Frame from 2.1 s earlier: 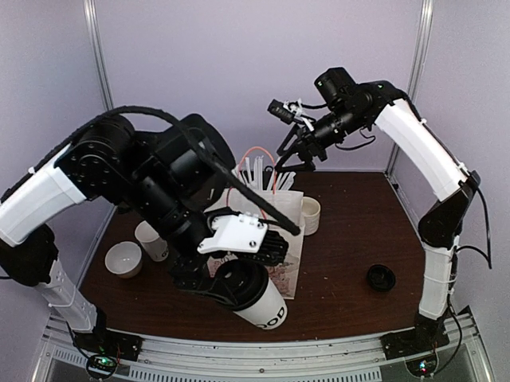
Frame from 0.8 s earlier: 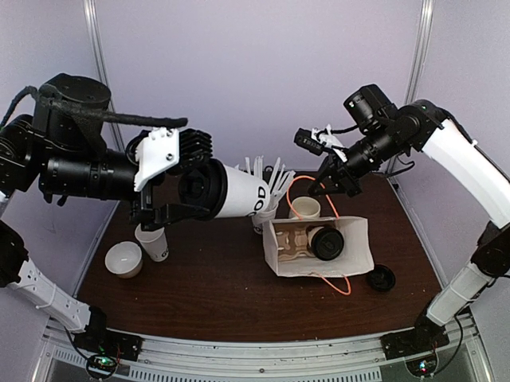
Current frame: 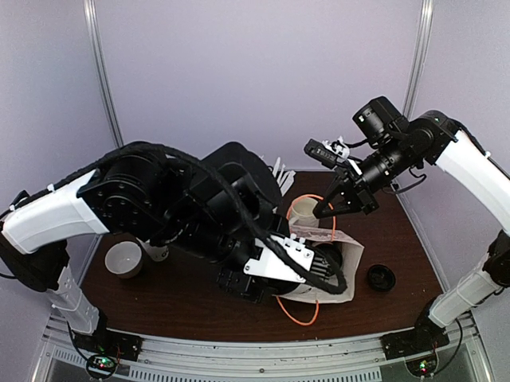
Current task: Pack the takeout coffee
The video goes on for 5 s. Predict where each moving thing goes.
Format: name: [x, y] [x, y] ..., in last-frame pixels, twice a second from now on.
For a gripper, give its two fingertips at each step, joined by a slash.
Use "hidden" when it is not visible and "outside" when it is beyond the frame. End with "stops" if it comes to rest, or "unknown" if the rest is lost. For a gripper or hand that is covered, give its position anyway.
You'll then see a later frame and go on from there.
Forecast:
paper bag with orange handles: [312, 265] [310, 263] [309, 262] [308, 264] [307, 269] [304, 272] [305, 269] [308, 252] [312, 237] [313, 234] [314, 230]
robot's left gripper: [288, 246]/[275, 289] [299, 252]/[282, 288] [304, 253]/[288, 284] [297, 245]/[283, 274] [293, 247]/[280, 275] [293, 251]/[281, 279] [293, 247]/[282, 274] [294, 241]/[285, 268] [299, 234]/[292, 260] [305, 228]/[300, 253] [307, 228]/[303, 252]
robot's right gripper: [316, 214]/[316, 214] [315, 210]/[315, 210] [314, 212]/[314, 212] [314, 221]/[314, 221] [316, 223]/[316, 223] [317, 226]/[317, 226] [319, 232]/[319, 231] [342, 198]/[331, 184] [358, 177]/[352, 170] [358, 186]/[351, 179] [373, 167]/[369, 162]

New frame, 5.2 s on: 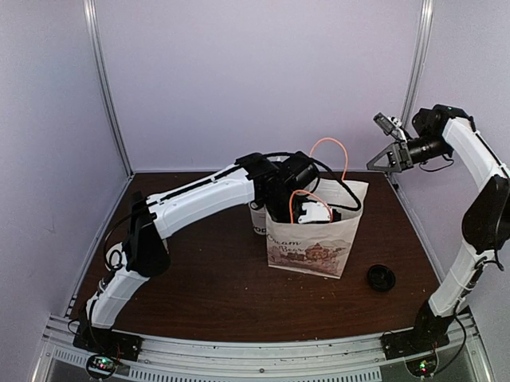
paper bag with orange handles: [314, 228] [309, 233] [301, 250] [299, 261] [297, 266] stops
robot's left gripper: [304, 229]/[302, 253] [296, 235]/[297, 258] [287, 250]/[288, 272] [286, 261]/[287, 284] [284, 263]/[285, 290] [285, 248]/[285, 284] [284, 201]/[284, 247] [208, 135]/[228, 156] [223, 158]/[236, 164] [238, 151]/[250, 154] [245, 157]/[251, 159]
robot's right gripper: [369, 167]/[369, 167] [352, 208]/[358, 210] [337, 233]/[344, 232] [335, 238]/[343, 236] [337, 234]/[345, 233] [338, 231]/[345, 229] [339, 229]/[346, 227] [364, 177]/[374, 171] [370, 188]/[380, 185] [368, 184]/[377, 180] [366, 185]/[374, 182]

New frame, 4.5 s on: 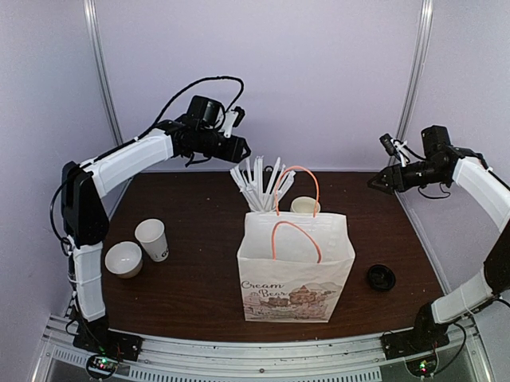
white wrapped straw: [253, 189] [253, 189] [252, 185] [245, 160] [228, 116] [238, 149] [293, 214] [314, 243] [284, 248] stops
robot's left gripper: [238, 151]/[250, 154] [245, 157]/[251, 159] [250, 160]/[251, 160] [240, 125]/[241, 125] [210, 75]/[210, 75] [203, 92]/[204, 92] [288, 159]/[288, 160] [324, 193]/[325, 195] [271, 181]/[285, 202] [223, 151]/[237, 161] [247, 167]/[259, 175]
robot's right gripper: [368, 184]/[377, 180] [366, 185]/[374, 182] [366, 185]/[373, 183] [365, 186]/[372, 184] [365, 186]/[372, 184] [365, 185]/[372, 183] [364, 189]/[371, 186] [364, 189]/[371, 186] [362, 192]/[369, 190] stops

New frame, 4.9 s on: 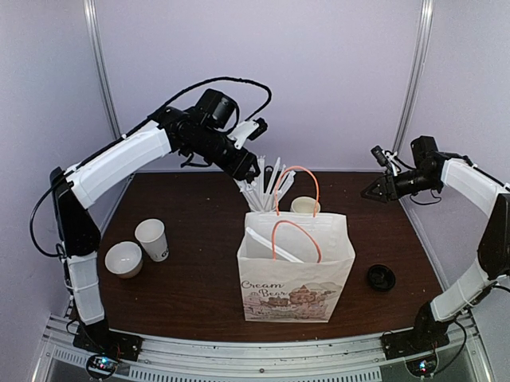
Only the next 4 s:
white wrapped straw: [254, 197] [255, 199] [255, 199] [256, 194] [255, 163] [254, 123] [276, 160] [284, 233] [284, 263]
robot's left gripper: [247, 167]/[259, 175] [251, 179]/[258, 185] [252, 181]/[257, 185] [257, 179]/[257, 179] [238, 131]/[238, 132] [194, 76]/[195, 77] [223, 125]/[223, 125] [278, 205]/[278, 206] [280, 216]/[285, 224]

